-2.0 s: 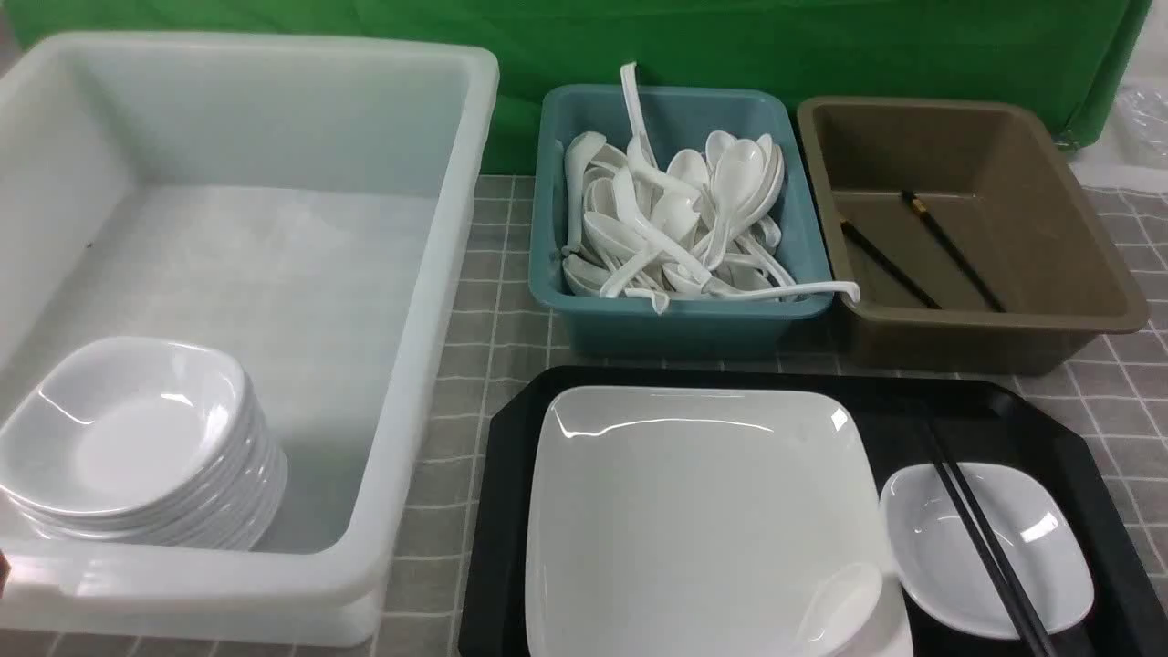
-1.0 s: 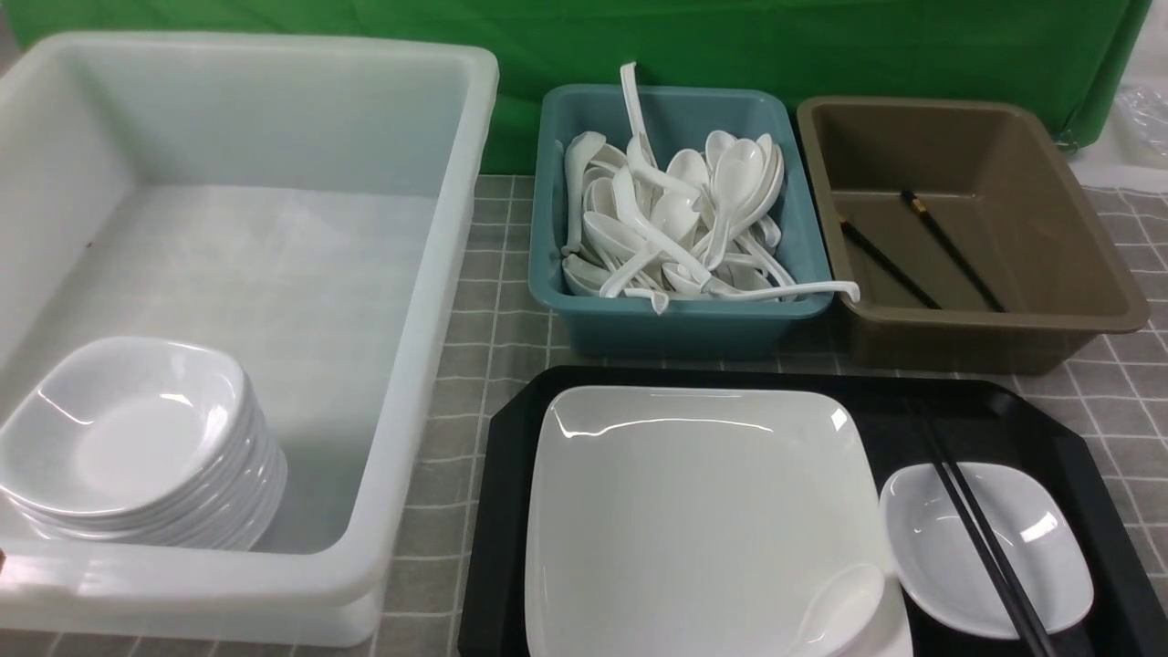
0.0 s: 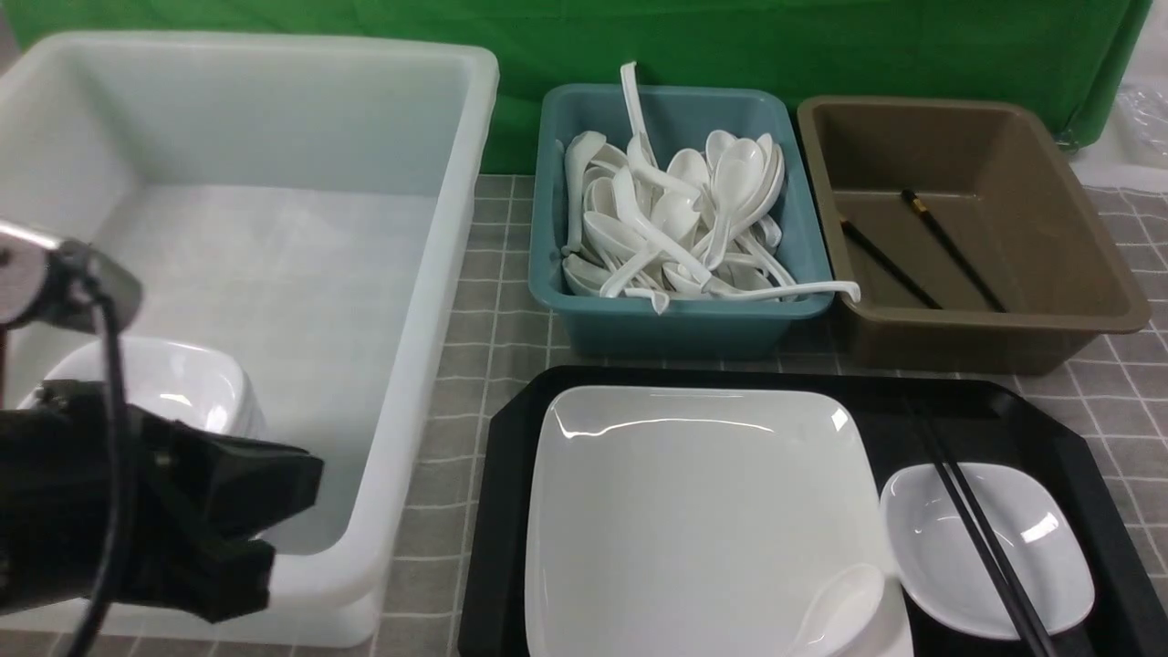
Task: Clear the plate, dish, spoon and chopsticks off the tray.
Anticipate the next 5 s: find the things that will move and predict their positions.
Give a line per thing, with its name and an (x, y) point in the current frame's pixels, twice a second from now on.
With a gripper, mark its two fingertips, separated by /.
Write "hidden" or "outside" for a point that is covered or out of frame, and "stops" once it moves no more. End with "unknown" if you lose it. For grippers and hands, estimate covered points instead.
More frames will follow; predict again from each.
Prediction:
pair of black chopsticks: (987, 542) (987, 542) (987, 542) (987, 542) (987, 542) (955, 398) (934, 301) (927, 275) (922, 254) stops
small white dish: (986, 549) (986, 549) (986, 549) (986, 549) (986, 549) (986, 549) (986, 549) (986, 549) (986, 549) (987, 549) (957, 492)
robot's left gripper: (292, 475)/(294, 476) (374, 467)/(376, 468) (368, 448)/(370, 449) (245, 489)/(246, 491) (243, 490)/(245, 492) (240, 466)/(242, 468) (202, 316)/(204, 317) (231, 388)/(232, 389) (224, 385)/(226, 387) (226, 393)/(228, 395) (228, 400)/(229, 401)
robot's right gripper: outside outside (1102, 573)/(1141, 562) (986, 560)/(1052, 548) (953, 570)/(1003, 561) (990, 576)/(1004, 566) (931, 120)/(948, 120) (913, 141)/(964, 144) (955, 460)/(999, 428) (944, 655)/(981, 585) (964, 616)/(974, 591)

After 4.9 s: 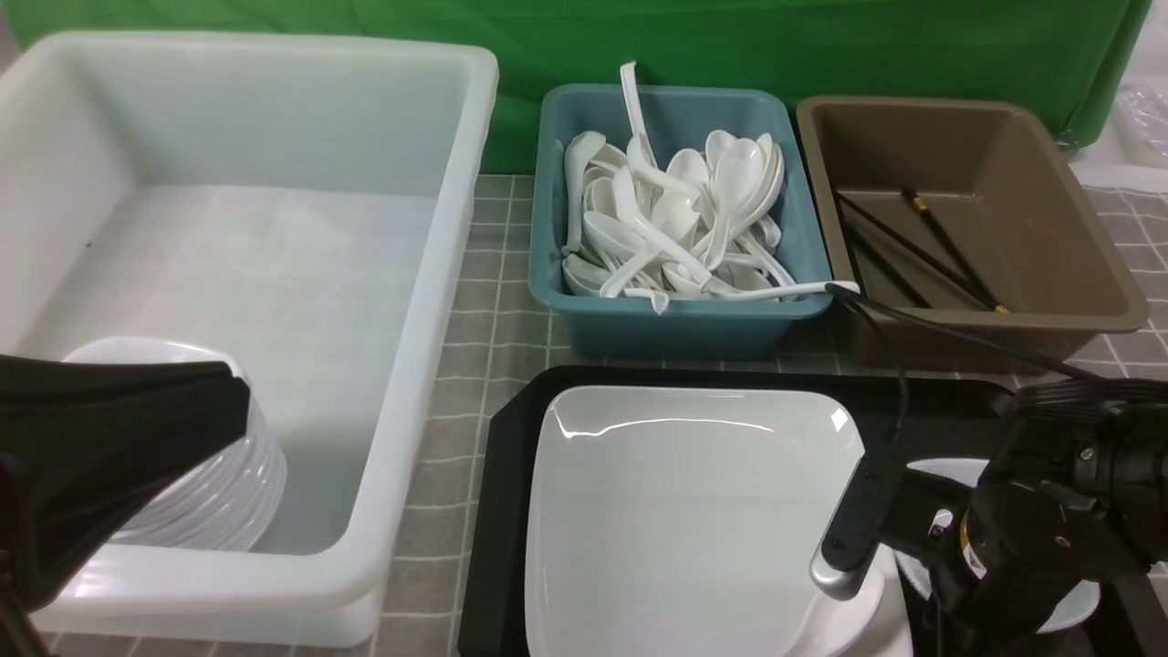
small white dish: (991, 546) (821, 279) (124, 416) (122, 416) (121, 416) hidden hidden (120, 416) stops
white soup spoon: (832, 622) (832, 622) (832, 622) (832, 622) (832, 622) (832, 622) hidden hidden hidden (726, 289) (661, 214)
robot's left gripper: (228, 399)/(229, 401) (154, 430)/(156, 431) outside outside outside (375, 592)/(376, 593) outside (737, 621)/outside (738, 628)/(744, 637) (771, 104)/(780, 111) (616, 125)/(683, 175)
robot's right gripper: (961, 639)/(975, 601) (819, 358)/(825, 348) (152, 337)/(154, 324) (159, 505)/(163, 429) (398, 303)/(419, 263) (1091, 522)/(1107, 504) outside outside outside outside outside

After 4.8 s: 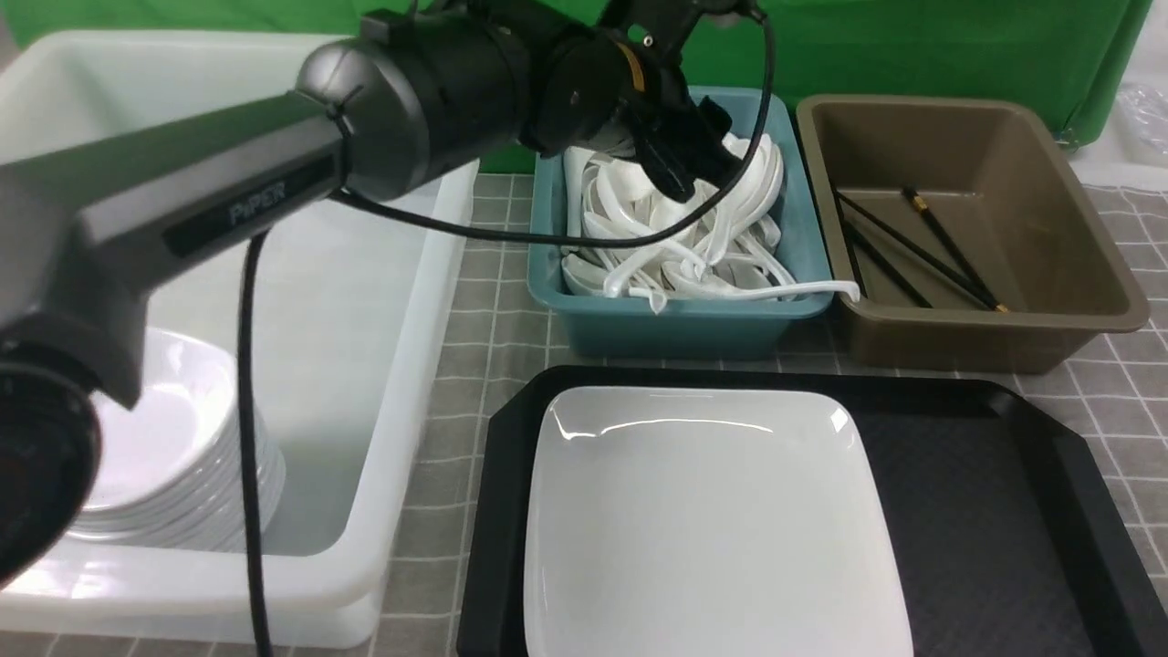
large white square plate: (714, 535) (714, 535) (714, 535) (714, 535) (715, 531) (724, 528) (694, 525) (443, 283) (258, 159) (172, 209) (170, 239)
robot's left gripper: (656, 111)/(709, 147) (586, 436)/(591, 460) (571, 635)/outside (596, 637)/outside (587, 624)/outside outside outside (326, 211)/(328, 220) (170, 182)/(173, 188) (216, 225)/(218, 229) (232, 242)/(248, 270)
robot's right gripper: outside outside outside outside outside outside outside outside (1039, 372)/(1043, 368) (1046, 405)/(1052, 398) (1051, 423)/(1061, 412)

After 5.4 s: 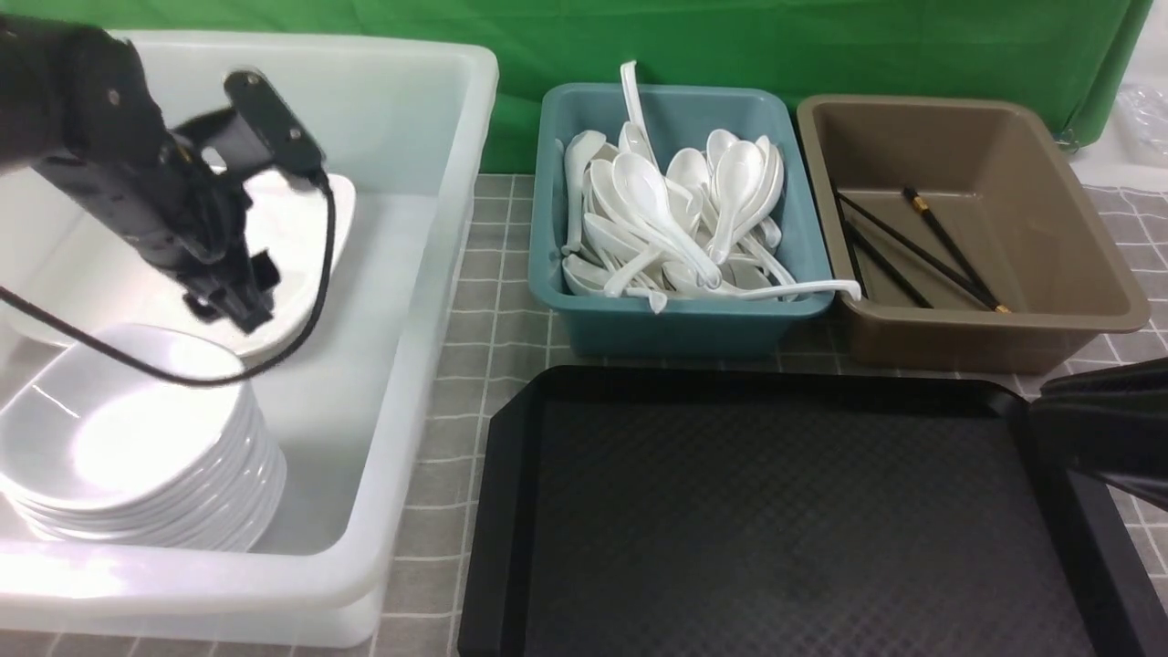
robot's left gripper: (228, 257)/(260, 305) (343, 141)/(344, 142) (162, 364)/(162, 364) (223, 559)/(224, 559) (202, 559)/(202, 559) (201, 557)/(201, 558) (200, 558)/(200, 558) (188, 544)/(188, 544) (10, 482)/(11, 483) outside outside
robot's right gripper: (1048, 420)/(1059, 407) (1048, 425)/(1063, 409) (1047, 430)/(1066, 410) (1070, 404)/(1093, 384) outside outside outside outside stops

